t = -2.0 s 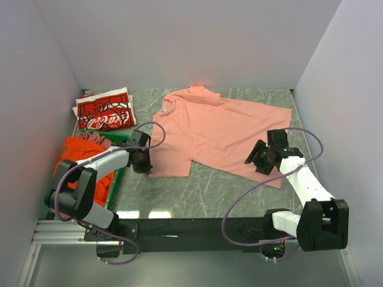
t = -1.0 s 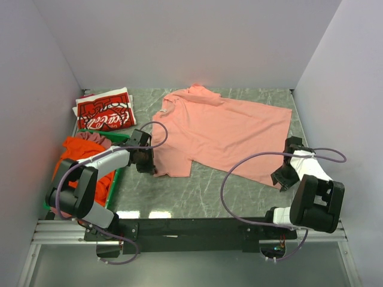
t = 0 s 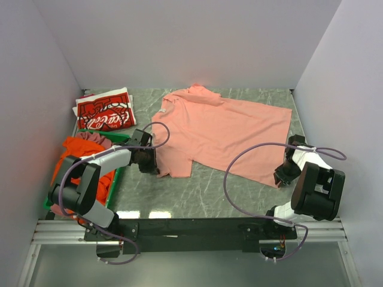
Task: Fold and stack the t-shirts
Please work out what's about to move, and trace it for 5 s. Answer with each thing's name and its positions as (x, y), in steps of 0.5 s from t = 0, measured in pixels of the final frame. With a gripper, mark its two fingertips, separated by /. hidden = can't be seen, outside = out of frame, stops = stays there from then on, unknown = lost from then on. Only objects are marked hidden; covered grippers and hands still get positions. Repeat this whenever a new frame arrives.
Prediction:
salmon pink t-shirt: (218, 133) (218, 133) (218, 133) (218, 133) (218, 133) (218, 133) (216, 136) (211, 142) (210, 145) (214, 143) (216, 138)
robot's left gripper: (159, 173)/(159, 173) (160, 172)/(160, 172) (161, 172)/(161, 172) (161, 173)/(161, 173) (161, 173)/(161, 173) (158, 174)/(158, 174) (151, 171)/(151, 171) (143, 177)/(143, 177) (147, 170)/(147, 170) (159, 138)/(159, 138) (168, 118)/(168, 118)
robot's right gripper: (278, 184)/(280, 186) (278, 184)/(278, 184) (275, 186)/(277, 189) (274, 187)/(277, 191) (274, 187)/(274, 187) (277, 183)/(277, 183) (276, 182)/(276, 182) (273, 187)/(273, 187) (273, 194)/(273, 194) (271, 188)/(271, 188) (277, 172)/(277, 172)

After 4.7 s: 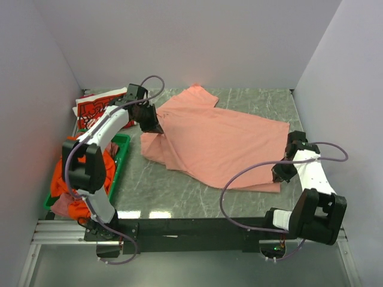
salmon pink t-shirt: (216, 142) (216, 136) (215, 133) (215, 133) (215, 133) (215, 133) (214, 138) (215, 145) (216, 149) stops
robot's left gripper: (163, 132)/(163, 132) (166, 112)/(166, 112) (165, 110)/(165, 110) (162, 106)/(170, 100) (155, 128)/(164, 123) (152, 140)/(162, 135) (149, 149)/(159, 144) (146, 154)/(158, 151) (166, 149)/(174, 149) (171, 158)/(179, 158) (175, 162)/(182, 162)
robot's right gripper: (275, 181)/(275, 181) (279, 166)/(279, 166) (281, 161)/(281, 161) (279, 152)/(283, 156) (247, 147)/(252, 151) (241, 160)/(246, 163) (243, 165)/(248, 169) (247, 178)/(251, 182) (251, 169)/(256, 173) (250, 174)/(255, 178) (251, 176)/(255, 180)

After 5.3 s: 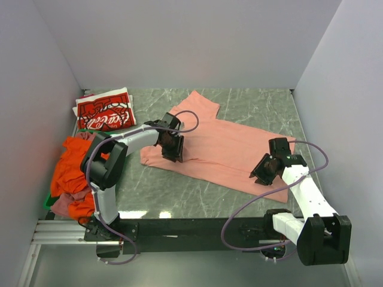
robot's left gripper: (176, 161)/(182, 161) (180, 159)/(180, 159) (188, 149)/(188, 149) (194, 145)/(194, 145) (197, 144)/(197, 144) (202, 133)/(205, 133) (194, 106)/(198, 106) (184, 105)/(188, 106) (177, 117)/(180, 117) (179, 135)/(181, 134) (175, 141)/(176, 141)
robot's right gripper: (251, 177)/(255, 181) (250, 177)/(255, 181) (250, 176)/(255, 181) (250, 177)/(254, 181) (250, 178)/(254, 182) (250, 177)/(255, 181) (250, 175)/(255, 179) (250, 165)/(255, 169) (248, 163)/(253, 166) (248, 168)/(252, 171) (247, 169)/(251, 173)

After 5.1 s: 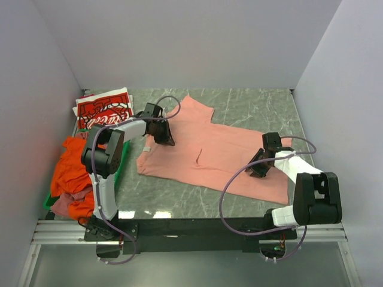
salmon pink t-shirt: (212, 154) (210, 162) (207, 170) stops
robot's left gripper: (174, 145)/(174, 144) (168, 160)/(170, 159) (165, 150)/(171, 148) (176, 114)/(182, 112) (172, 120)/(177, 118) (171, 117)/(176, 115) (171, 115)/(176, 112) (175, 113)/(180, 110) (178, 112)/(183, 110) stops
robot's right gripper: (246, 171)/(251, 175) (246, 186)/(250, 190) (251, 176)/(256, 181) (282, 155)/(287, 161) (289, 144)/(293, 149) (286, 147)/(291, 151) (288, 150)/(290, 151) (287, 150)/(287, 150) (285, 149)/(285, 149) stops

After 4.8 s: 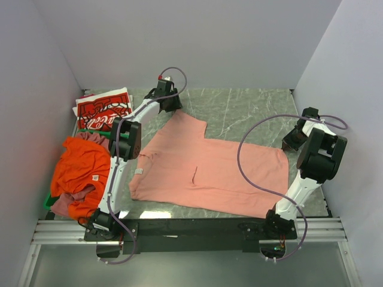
salmon pink t-shirt: (207, 170) (207, 170) (207, 170) (207, 170) (207, 169) (208, 163) (208, 157) (208, 159) (209, 163) (210, 168) (211, 171)
robot's left gripper: (176, 109)/(182, 108) (176, 110)/(182, 109) (178, 111)/(180, 111) (181, 111)/(181, 111) (179, 109)/(179, 109) (179, 98)/(179, 98) (176, 93)/(176, 93) (170, 103)/(170, 103) (162, 128)/(162, 128) (154, 140)/(154, 140) (149, 146)/(149, 146)
robot's right gripper: (282, 149)/(282, 149) (282, 149)/(282, 149) (280, 149)/(280, 149) (279, 149)/(279, 149) (280, 147)/(280, 147) (285, 135)/(285, 135) (285, 129)/(285, 129) (283, 144)/(283, 144) (285, 156)/(285, 156) (287, 160)/(287, 160) (289, 162)/(289, 162)

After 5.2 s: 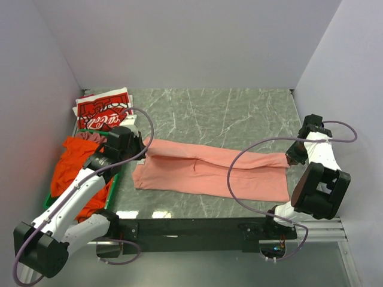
salmon pink t-shirt: (211, 171) (210, 171) (210, 171) (210, 171) (212, 163) (215, 154) stops
robot's left gripper: (146, 149)/(146, 149) (142, 155)/(147, 155) (148, 151)/(157, 149) (157, 153)/(165, 151) (162, 140)/(170, 137) (167, 128)/(175, 127) (183, 130)/(191, 130) (182, 132)/(190, 132) (187, 132)/(187, 132) (184, 138)/(184, 138) (181, 149)/(183, 149)
robot's right gripper: (290, 164)/(290, 164) (290, 166)/(298, 172) (282, 153)/(290, 159) (257, 166)/(263, 170) (256, 166)/(263, 171) (256, 158)/(262, 162) (253, 158)/(259, 162) (252, 161)/(258, 166) (250, 163)/(256, 167) stops

